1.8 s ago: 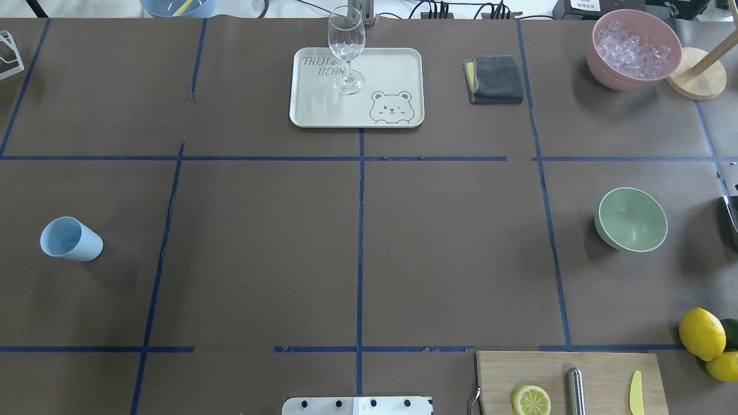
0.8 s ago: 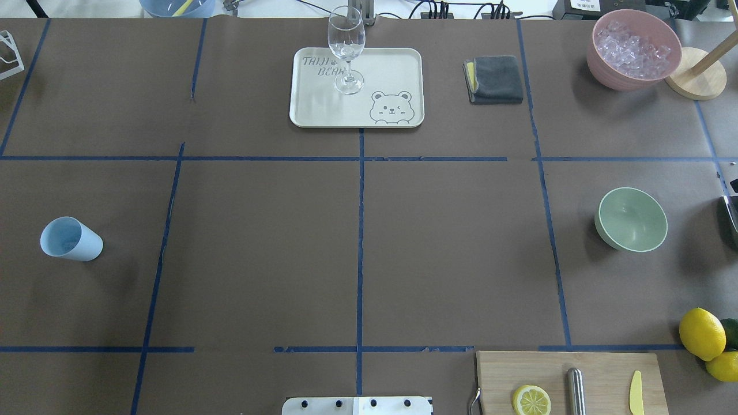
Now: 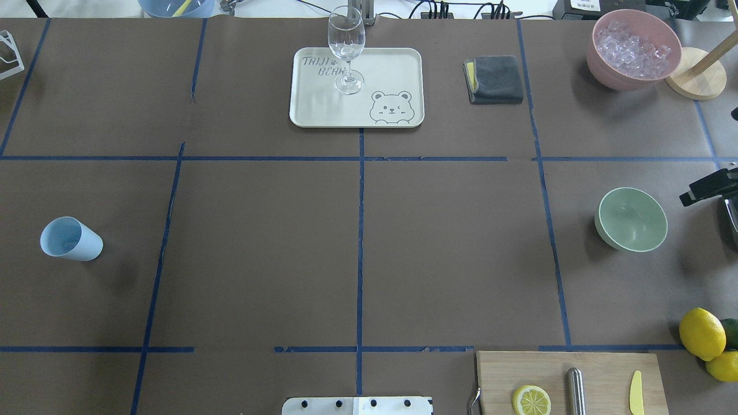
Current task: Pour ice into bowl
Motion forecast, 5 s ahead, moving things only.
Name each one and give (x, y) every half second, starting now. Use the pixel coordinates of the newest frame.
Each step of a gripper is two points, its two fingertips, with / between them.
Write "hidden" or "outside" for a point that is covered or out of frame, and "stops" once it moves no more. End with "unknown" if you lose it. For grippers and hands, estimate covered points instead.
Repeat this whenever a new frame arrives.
green bowl: (631, 220) (631, 220) (631, 220) (544, 219) (429, 217) (371, 225) (313, 232) (301, 234) stops
robot's left gripper: outside outside outside outside outside outside outside outside outside/(8, 214) outside/(23, 233) (11, 254)/(51, 257)
robot's right gripper: (680, 203)/(717, 197) (643, 215)/(679, 212) (640, 219)/(653, 219) (600, 215)/(602, 215) (448, 228)/(450, 228) (346, 237)/(348, 238) (323, 239)/(335, 246) (316, 183)/(352, 211) (390, 142)/(425, 175) (394, 152)/(429, 183) (398, 153)/(433, 184)

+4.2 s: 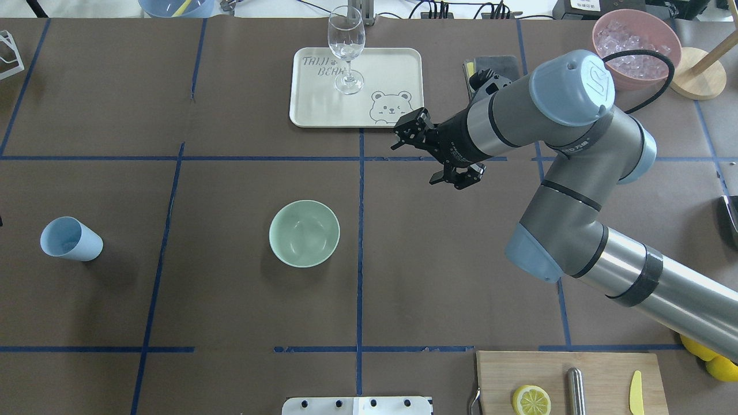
light blue cup: (72, 240) (72, 240) (72, 240) (72, 240) (72, 240) (71, 239) (69, 234) (68, 234) (70, 232) (72, 222) (132, 220)
robot's left gripper: outside/(7, 220) (4, 244)/(42, 246) (18, 262)/(61, 267) (31, 267)/(75, 273) (45, 267)/(88, 272) (38, 255)/(83, 258) (46, 248)/(90, 249) (52, 237)/(96, 238) (65, 226)/(109, 225) (70, 217)/(103, 217) (117, 198)/(152, 205)
robot's right gripper: (395, 148)/(430, 179) (395, 153)/(430, 184) (399, 154)/(434, 184) (402, 155)/(437, 186) (402, 155)/(438, 186) (403, 155)/(438, 186) (405, 156)/(441, 187) stops

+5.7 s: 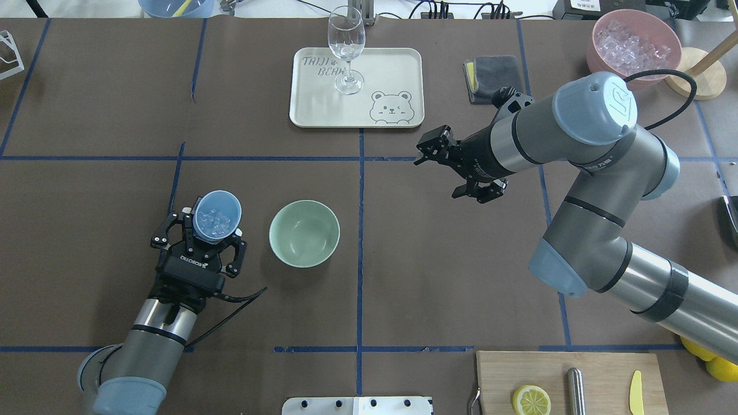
light blue cup: (217, 218) (259, 230) (269, 226) (262, 221) (261, 219) (244, 219) (209, 220) (173, 221) (124, 226) (57, 228) (40, 223)
ice cubes: (214, 222) hidden hidden (304, 237) stops
robot's left gripper: (205, 200)/(238, 216) (244, 209)/(264, 231) (272, 205)/(277, 228) (269, 200)/(261, 222) (269, 197)/(258, 219) (262, 197)/(262, 222) (216, 202)/(241, 223) (160, 217)/(196, 225) (121, 232)/(156, 231) (39, 223)/(74, 222) (37, 217)/(71, 215)

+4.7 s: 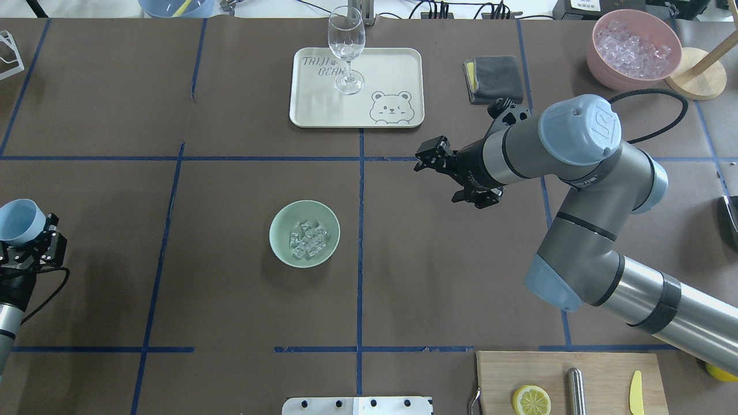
light blue cup: (23, 222) (45, 224) (42, 226) (44, 229) (46, 233) (46, 237) (45, 241) stops
robot's left gripper: (23, 219)/(59, 217) (44, 218)/(78, 217) (39, 221)/(73, 221) (43, 225)/(76, 223) (46, 227)/(79, 225) (43, 240)/(87, 240) (31, 249)/(73, 254) (27, 261)/(69, 272) (16, 279)/(54, 301) outside/(21, 321) outside

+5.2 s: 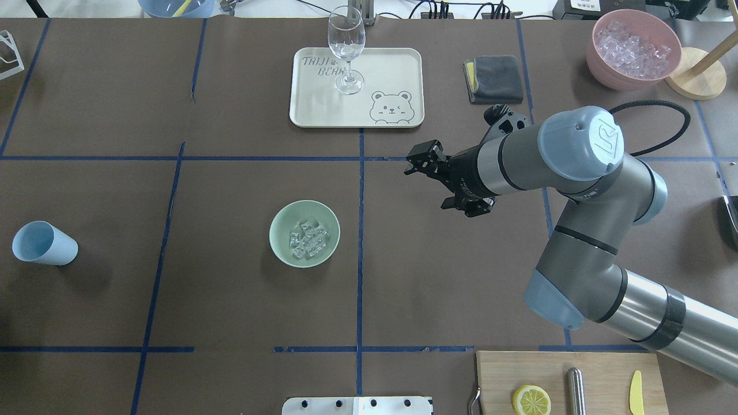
green bowl: (304, 233) (304, 233) (304, 233) (304, 233) (304, 233) (308, 235) (340, 225) (426, 220) (551, 231) (618, 236) (629, 235)
ice cubes: (308, 240) (308, 240) (308, 240) (308, 240) (308, 240) (309, 243) (340, 233) (423, 228) (541, 237) (604, 242) (615, 241)
robot's right gripper: (408, 172)/(442, 203) (403, 178)/(437, 209) (388, 197)/(422, 225) (343, 223)/(381, 248) (316, 233)/(353, 253) (335, 253)/(343, 256) (373, 232)/(375, 233) (498, 230)/(500, 230) (602, 237)/(604, 237) (640, 239)/(642, 239) (638, 238)/(652, 238)

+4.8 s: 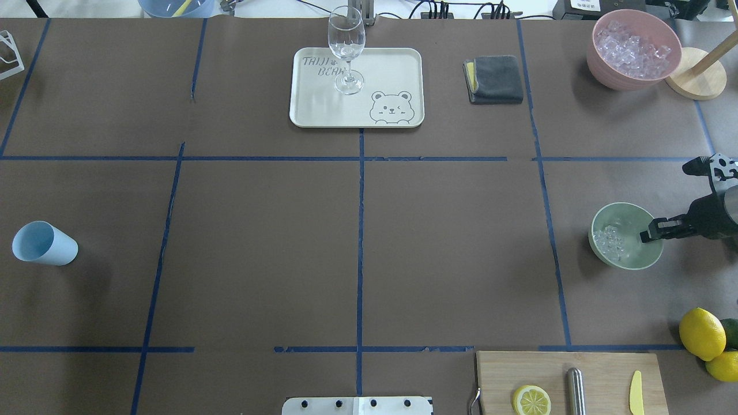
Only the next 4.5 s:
robot's right gripper: (641, 239)/(647, 239) (642, 225)/(671, 226) (693, 184)/(725, 193) outside outside outside outside outside stops

